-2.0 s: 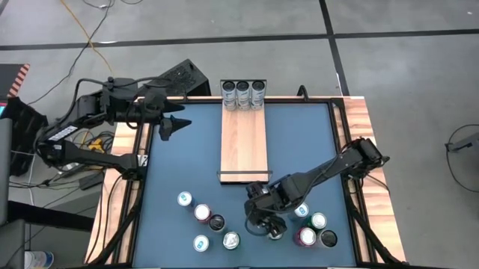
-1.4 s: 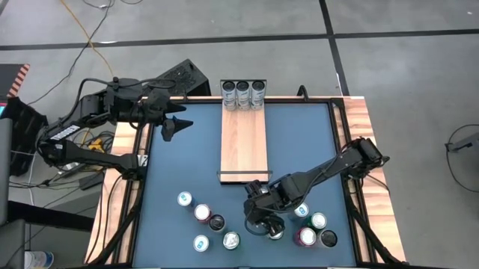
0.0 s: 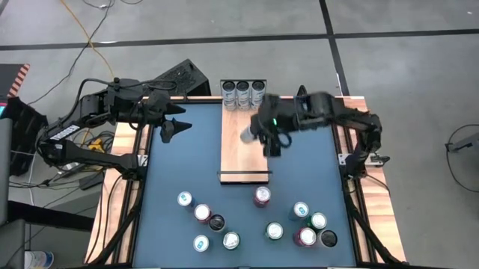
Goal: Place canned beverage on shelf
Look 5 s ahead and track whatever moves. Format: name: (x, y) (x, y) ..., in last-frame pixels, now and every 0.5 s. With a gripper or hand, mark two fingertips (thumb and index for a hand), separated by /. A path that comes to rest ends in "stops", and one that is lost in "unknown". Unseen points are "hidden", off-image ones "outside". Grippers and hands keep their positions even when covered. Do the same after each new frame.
silver can with black lid: (253, 131) (244, 122) (235, 113) (230, 108) stops
robot's right gripper: (253, 134)/(253, 120) (237, 112)/(238, 101) (230, 113)/(230, 102) (228, 114)/(229, 104) (228, 113)/(229, 103) (230, 113)/(231, 103) stops

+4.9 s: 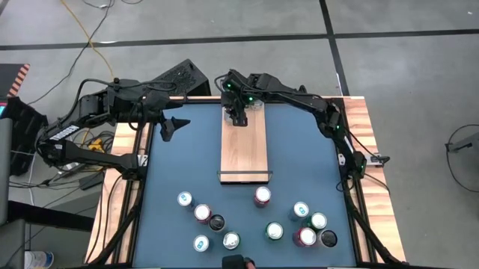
robot's left gripper: (183, 106)/(190, 120) (182, 105)/(190, 119) (184, 99)/(194, 113) (204, 96)/(214, 107) (214, 101)/(224, 111) (212, 97)/(223, 107) (209, 95)/(221, 104) (208, 94)/(220, 102) (212, 98)/(223, 108) (212, 96)/(223, 105) (209, 95)/(220, 103)
robot's right gripper: (230, 116)/(230, 102) (231, 112)/(231, 95) (240, 107)/(239, 90) (268, 84)/(272, 65) (276, 87)/(281, 68) (277, 88)/(281, 69) (277, 88)/(281, 69) (277, 88)/(281, 69) (279, 91)/(282, 72) stops

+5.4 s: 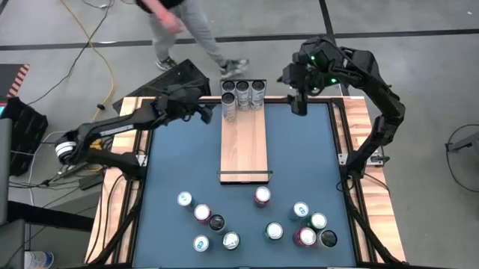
hand on the left: (182, 26)/(179, 33) (219, 37)/(215, 44) (285, 59)/(281, 66) (326, 60)/(321, 65) (353, 67)/(347, 71) (380, 84)/(372, 87) (401, 100)/(392, 102) (413, 113)/(403, 115) (425, 126)/(414, 128) (439, 125)/(428, 126) (454, 100)/(446, 100)
hand on the right: outside (287, 7)/(290, 14) (327, 18)/(329, 24) (404, 52)/(404, 59) (433, 96)/(431, 103) (428, 144)/(425, 151) (429, 178)/(426, 185) (440, 192)/(437, 199) (450, 207)/(448, 213) (456, 214)/(453, 221) (453, 212)/(451, 218)
robot's left gripper: (205, 95)/(216, 103) (187, 105)/(189, 121) (166, 115)/(164, 132) (167, 120)/(163, 138) (169, 120)/(166, 138) stops
robot's right gripper: (275, 102)/(276, 84) (280, 144)/(278, 127) (288, 201)/(292, 183) (305, 258)/(310, 238) (281, 252)/(283, 232) (303, 237)/(309, 218) (333, 254)/(339, 235) (328, 251)/(335, 228) (325, 245)/(333, 222) (325, 246)/(332, 224) (325, 244)/(330, 232)

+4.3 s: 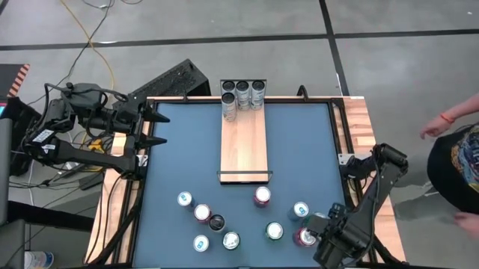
silver can with black lid: hidden hidden hidden (314, 241) (274, 200) (256, 138) (251, 115) (247, 112) (245, 110) stops
hand on the left: (433, 134)/(421, 136) (448, 110)/(439, 110) (464, 85)/(456, 85) (476, 64)/(470, 63) (474, 61)/(468, 59) outside outside outside outside outside outside
hand on the right: (457, 215)/(454, 222) (454, 213)/(452, 219) (452, 210)/(449, 217) (449, 207)/(447, 213) (447, 204)/(445, 210) (454, 228)/(451, 235) (460, 241)/(457, 247) (458, 236)/(455, 243) (457, 233)/(455, 240) (461, 234)/(459, 241) outside
robot's left gripper: (171, 122)/(168, 140) (171, 120)/(169, 138) (171, 120)/(169, 138) (171, 120)/(169, 138) (171, 120)/(169, 138) (170, 118)/(169, 135) (171, 114)/(171, 131) (173, 112)/(175, 129) (176, 113)/(179, 129) stops
robot's right gripper: (325, 244)/(333, 221) (324, 244)/(330, 228) (325, 248)/(330, 236) (323, 250)/(327, 236) (282, 202)/(284, 188) (264, 137)/(266, 125) (257, 115)/(259, 104) (251, 114)/(252, 103) (252, 111)/(252, 101) stops

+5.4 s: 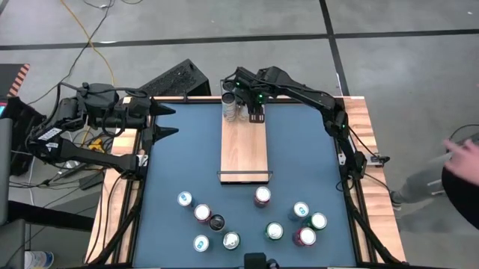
robot's left gripper: (176, 113)/(179, 129) (177, 106)/(182, 122) (226, 100)/(232, 119) (214, 87)/(220, 108) (164, 74)/(175, 91) (157, 77)/(167, 94) (157, 78)/(167, 95) (157, 78)/(167, 95) (156, 81)/(167, 97) stops

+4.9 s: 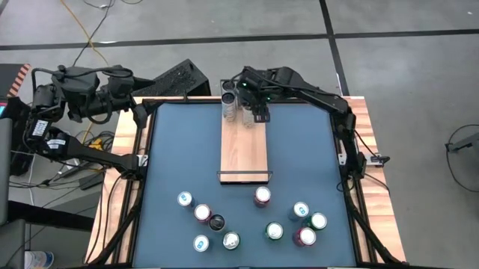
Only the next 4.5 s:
robot's left gripper: (156, 83)/(166, 99) (148, 81)/(158, 98) (149, 80)/(160, 97) (163, 77)/(174, 93) (174, 76)/(186, 90) (174, 73)/(185, 87) (174, 74)/(185, 88) (183, 80)/(193, 95) (198, 82)/(203, 99) (201, 81)/(203, 97)
robot's right gripper: (254, 108)/(253, 92) (263, 121)/(264, 109) (274, 135)/(274, 130) (260, 113)/(260, 113) (256, 112)/(256, 112) (249, 113)/(249, 113) (246, 109)/(246, 109) (251, 106)/(251, 106) (278, 120)/(278, 120) (294, 160)/(294, 160)

